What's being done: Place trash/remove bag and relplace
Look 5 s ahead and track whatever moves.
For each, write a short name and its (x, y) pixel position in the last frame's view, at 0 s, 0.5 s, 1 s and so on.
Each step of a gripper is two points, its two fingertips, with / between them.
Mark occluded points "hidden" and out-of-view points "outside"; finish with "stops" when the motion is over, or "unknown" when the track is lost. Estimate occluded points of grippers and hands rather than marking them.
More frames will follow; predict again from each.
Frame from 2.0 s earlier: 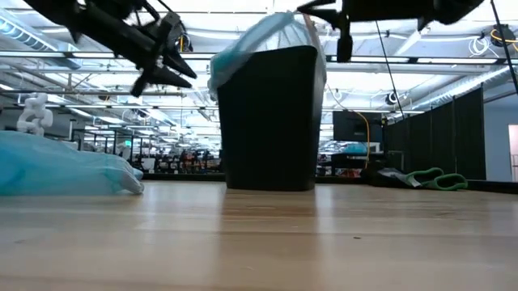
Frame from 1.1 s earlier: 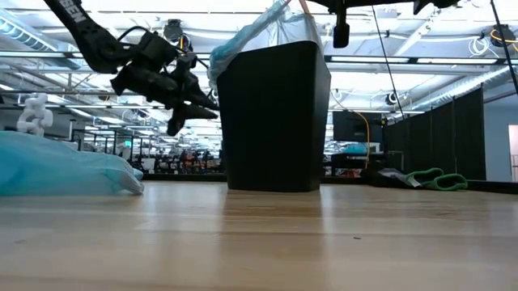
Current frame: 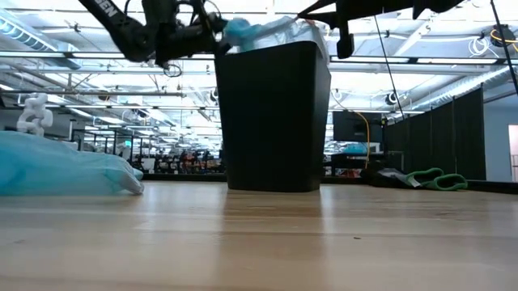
robot's left gripper: (249, 32)/(247, 25) (264, 22)/(262, 14) (263, 17)/(260, 8) (262, 19)/(260, 10) (262, 24)/(260, 15) (263, 31)/(261, 22) (263, 33)/(262, 24) (252, 10)/(249, 2) (248, 1)/(248, 1) outside outside
robot's right gripper: (298, 15)/(298, 15) (284, 11)/(284, 11) (261, 4)/(263, 16) (249, 12)/(253, 30) (248, 17)/(250, 26) (248, 21)/(250, 29) (250, 30)/(251, 30) outside outside outside outside

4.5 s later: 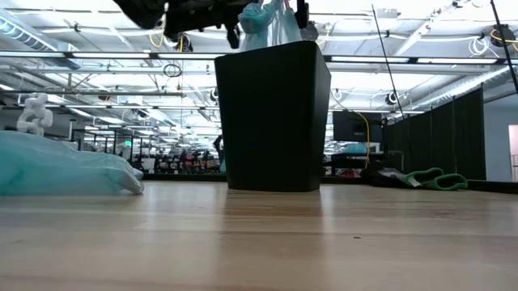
filled translucent blue trash bag: (272, 83) (274, 84) (277, 84) (276, 86) (274, 82) (274, 83) (274, 84) (274, 85) (275, 84) (276, 83) (276, 72)
robot's left gripper: outside outside (300, 19)/(300, 19) (298, 25)/(298, 25) outside (295, 13)/(295, 13) (292, 28)/(292, 28) (289, 36)/(289, 36) (277, 51)/(277, 51) (269, 57)/(269, 57) (256, 29)/(256, 29)

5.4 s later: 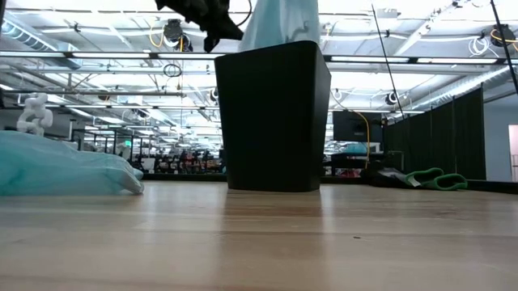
filled translucent blue trash bag: (277, 39) (324, 14) (394, 67) (388, 114) (392, 145) (408, 159) (424, 161) (426, 160) (425, 161) (423, 156) (423, 155)
robot's left gripper: (244, 35)/(244, 35) (236, 44)/(236, 44) (230, 48)/(230, 48) (220, 52)/(220, 52) (213, 39)/(213, 39) (205, 26)/(205, 26) (208, 24)/(208, 24) (213, 21)/(213, 21) (221, 12)/(221, 12) stops
robot's right gripper: outside outside outside (337, 23)/(337, 23) (358, 117)/(358, 117) (365, 160)/(365, 160) (385, 178)/(385, 179) (387, 190)/(397, 191) (397, 158)/(407, 161) (396, 132)/(406, 137) (407, 127)/(417, 131)

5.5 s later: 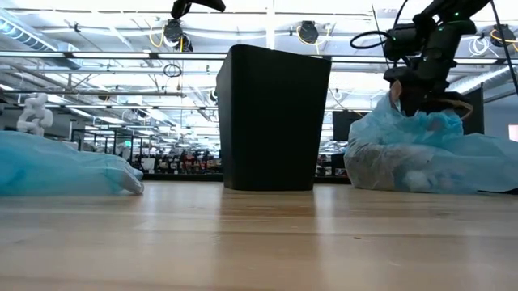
filled translucent blue trash bag: (423, 154) (425, 147) (435, 137) (426, 141) (425, 141) (422, 139) (419, 137) (417, 135) stops
robot's left gripper: (224, 8)/(224, 8) (224, 8)/(224, 8) (225, 6)/(225, 6) (225, 6)/(225, 6) (222, 15)/(222, 15) (228, 30)/(228, 30) (268, 15)/(268, 15) outside outside outside (320, 5)/outside
robot's right gripper: (404, 127)/(418, 133) (387, 81)/(401, 95) (417, 81)/(432, 81) (425, 81)/(440, 83) (414, 78)/(414, 78) (388, 53)/(388, 53) (358, 16)/(358, 16) (337, 14)/(337, 14) (331, 11)/(331, 11) (332, 14)/(332, 14) (329, 11)/(333, 19)

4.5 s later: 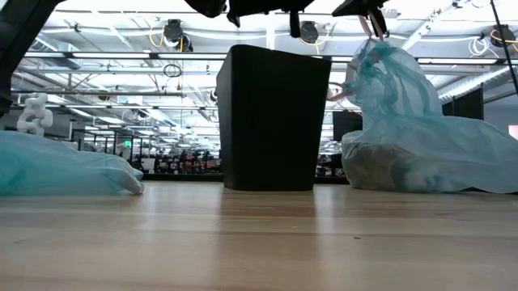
filled translucent blue trash bag: (416, 135) (416, 134) (413, 128) stops
robot's left gripper: outside (320, 5)/outside (317, 35)/(318, 29) (328, 24)/(329, 19) outside (356, 4)/outside (357, 3)/outside outside outside (356, 6)/(357, 4) outside
robot's right gripper: (332, 14)/(332, 14) (329, 11)/(333, 19) outside/(334, 4) outside/(334, 0) outside/(334, 2) outside/(317, 6) outside outside outside outside outside

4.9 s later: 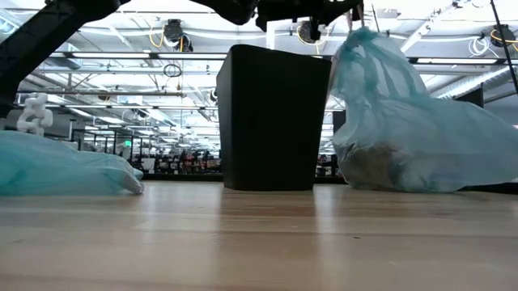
filled translucent blue trash bag: (411, 125) (409, 124) (410, 126) (410, 127) (411, 130) (412, 134) (413, 139) (413, 143) (413, 146) (413, 150) (420, 152)
robot's left gripper: outside (358, 4)/outside (355, 4)/outside (357, 2)/outside outside (351, 4)/(351, 4) (347, 36)/(347, 35) (334, 34)/(337, 20) (283, 48)/(288, 38) (249, 55)/(255, 48) (231, 55)/(235, 49)
robot's right gripper: outside outside outside outside outside outside/(342, 4) (354, 4)/(355, 9) (355, 8)/(355, 8) (338, 42)/(338, 42) (332, 113)/(332, 113) (354, 185)/(354, 185)

